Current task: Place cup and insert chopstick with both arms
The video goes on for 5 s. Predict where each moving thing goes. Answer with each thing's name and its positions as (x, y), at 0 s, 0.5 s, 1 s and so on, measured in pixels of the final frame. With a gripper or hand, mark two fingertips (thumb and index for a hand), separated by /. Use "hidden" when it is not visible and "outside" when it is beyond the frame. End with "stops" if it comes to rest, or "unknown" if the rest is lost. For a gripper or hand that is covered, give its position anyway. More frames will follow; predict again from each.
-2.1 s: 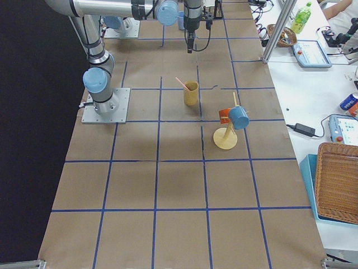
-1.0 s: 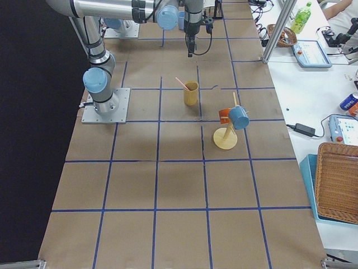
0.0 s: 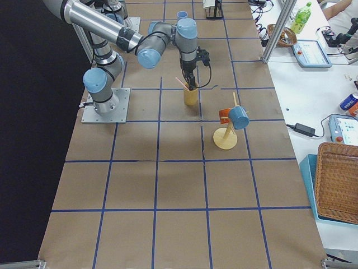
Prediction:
pink chopstick: (185, 86) (185, 86) (185, 86) (185, 86) (185, 86) (185, 86) (186, 87) (186, 87) (187, 87) (188, 86) (188, 79)
green drink bottle: (301, 19) (301, 19) (302, 18) (305, 18) (308, 18) (310, 18) (311, 18) (312, 18) (321, 14) (331, 9) hidden
robot's right gripper: (187, 78)/(191, 90) (184, 73)/(187, 85) (181, 73)/(186, 85) (181, 74)/(186, 85) (179, 75)/(184, 87) (176, 81)/(180, 90) (176, 83)/(178, 88) (177, 82)/(179, 87) (177, 84)/(178, 87) (178, 84)/(179, 85) (180, 77)/(181, 78)

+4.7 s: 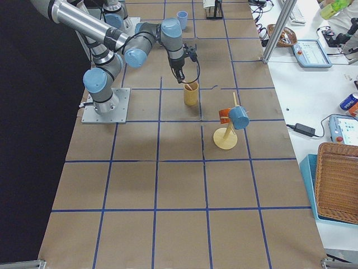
pink chopstick: (188, 85) (189, 75) (189, 67) (189, 61) (189, 56) (189, 52) (189, 48) (189, 49) stops
green drink bottle: (335, 7) hidden hidden hidden hidden hidden (339, 5) (330, 7) (327, 7) stops
person's hand: outside outside outside outside outside outside (337, 3)/(330, 5) (327, 4)/(320, 6) (323, 4)/(316, 7) stops
robot's left gripper: outside outside outside outside outside outside outside outside/(190, 6) (185, 7)/(184, 14) (183, 12)/(183, 19) (184, 16)/(183, 22)
robot's right gripper: (179, 83)/(179, 84) (180, 72)/(180, 73) (179, 58)/(180, 59) (179, 53)/(180, 54) (180, 47)/(180, 48) (180, 45)/(180, 46) (179, 41)/(179, 42) (180, 42)/(180, 43) (181, 44)/(181, 45) stops

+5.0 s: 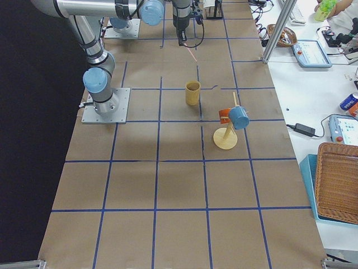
pink chopstick: (189, 52) (189, 52) (189, 52) (190, 53) (191, 54) (191, 55) (192, 55) (192, 54) (192, 46) (193, 39) (189, 36)
light blue cup: hidden hidden hidden hidden (195, 34) (196, 45) (197, 53) stops
green drink bottle: (326, 7) (326, 7) (326, 7) (326, 7) (326, 7) (326, 7) (326, 7) (326, 7) (327, 7) (327, 7) (348, 3)
robot's left gripper: (184, 16)/(183, 22) (184, 19)/(184, 21) (186, 18)/(186, 19) (194, 21)/(194, 22) (199, 34)/(199, 34) (198, 48)/(198, 48) (197, 52)/(197, 53) (199, 52)/(199, 56) (203, 37)/(203, 44) (199, 12)/(201, 19) outside/(193, 4)
robot's right gripper: (181, 45)/(181, 46) (181, 45)/(181, 46) (181, 46)/(181, 47) (182, 47)/(183, 48) (183, 49)/(183, 50) (183, 50)/(183, 51) (184, 50)/(184, 51) (184, 50)/(184, 51) (186, 46)/(187, 47) (185, 35)/(185, 37) (180, 28)/(181, 29)

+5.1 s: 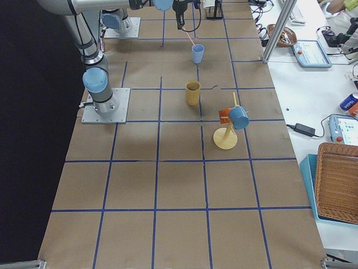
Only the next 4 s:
pink chopstick: (189, 35) (190, 37) (192, 38) (193, 40) (192, 44) stops
robot's right gripper: (180, 29)/(180, 30) (181, 29)/(181, 30) (185, 31)/(186, 32) (186, 35)/(186, 36) (187, 36)/(187, 38) (190, 30)/(190, 40) (195, 31)/(196, 43) (187, 36)/(187, 47) (184, 38)/(183, 49)

